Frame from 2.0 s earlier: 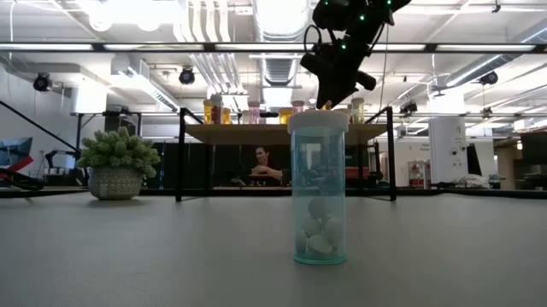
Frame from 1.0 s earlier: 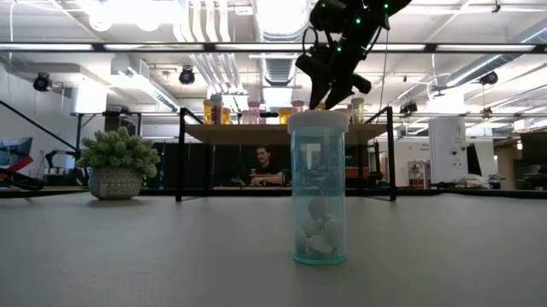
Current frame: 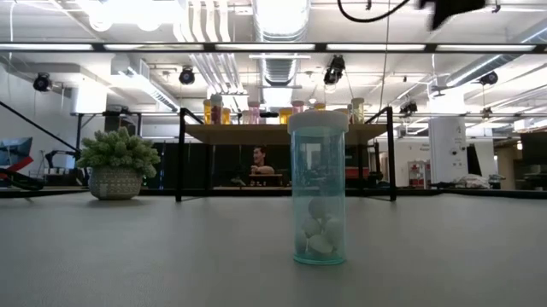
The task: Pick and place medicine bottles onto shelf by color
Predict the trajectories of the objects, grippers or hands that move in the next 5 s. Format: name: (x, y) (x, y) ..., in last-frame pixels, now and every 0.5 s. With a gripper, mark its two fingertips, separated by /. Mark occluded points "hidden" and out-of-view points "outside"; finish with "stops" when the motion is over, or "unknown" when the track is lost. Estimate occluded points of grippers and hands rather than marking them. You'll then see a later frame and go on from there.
pale yellow pill bottle: hidden hidden hidden hidden hidden hidden hidden hidden (356, 28) (314, 58) (327, 82)
robot's right gripper: (420, 12)/(430, 30) outside outside outside outside outside outside outside outside/(334, 5) (301, 59)/(307, 62) (325, 81)/(332, 82)

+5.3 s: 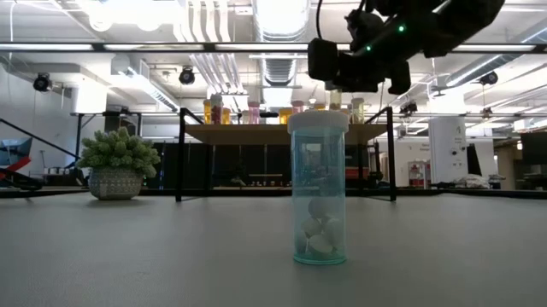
pale yellow pill bottle: (335, 96) (329, 105) (326, 111) stops
robot's right gripper: (329, 88)/(336, 89) (322, 102)/(329, 103) (322, 108)/(329, 109) (318, 108)/(331, 109) (311, 86)/(325, 90) (315, 74)/(329, 78) (306, 39)/(316, 52) outside/(331, 0) outside/(380, 28) outside/(317, 39) (344, 58)/(291, 97)

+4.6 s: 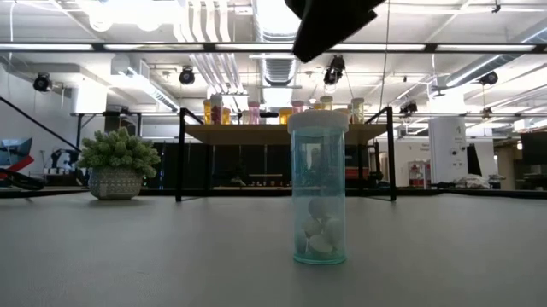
blue pill bottle: (319, 187) (319, 187) (319, 187) (319, 187) (313, 141) (271, 75) (274, 88) (277, 101) (276, 110) stops
robot's right gripper: (352, 8)/(305, 52) (344, 60)/(291, 99) (341, 113)/(295, 134) (316, 123)/(294, 133) (311, 95)/(296, 104) (269, 54)/(269, 61) (277, 75)/(284, 79) (276, 89)/(283, 91) (271, 101)/(278, 102) stops

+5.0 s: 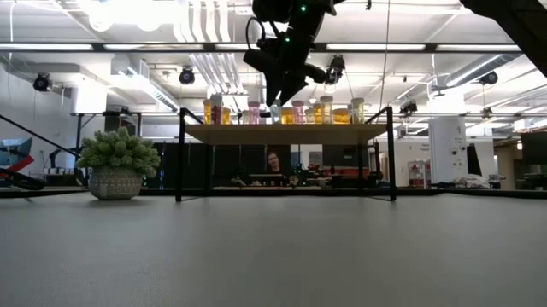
robot's left gripper: outside outside outside outside outside outside outside (140, 25)/(142, 9) (145, 62)/(146, 46) (143, 68)/(144, 51) (144, 70)/(145, 55)
robot's right gripper: (271, 104)/(279, 105) (271, 104)/(279, 105) (271, 104)/(279, 105) (271, 104)/(280, 105) (275, 71)/(289, 76) (315, 23)/(324, 33) (333, 37)/(340, 51) (360, 45)/(364, 62) (381, 54)/(383, 70) (390, 67)/(391, 85) (397, 83)/(397, 102)

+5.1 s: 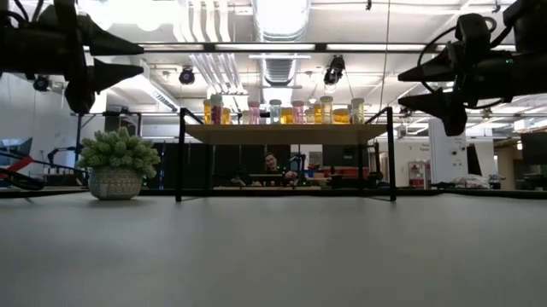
robot's right gripper: (397, 83)/(397, 102) (400, 111)/(402, 126) (400, 120)/(406, 132) stops

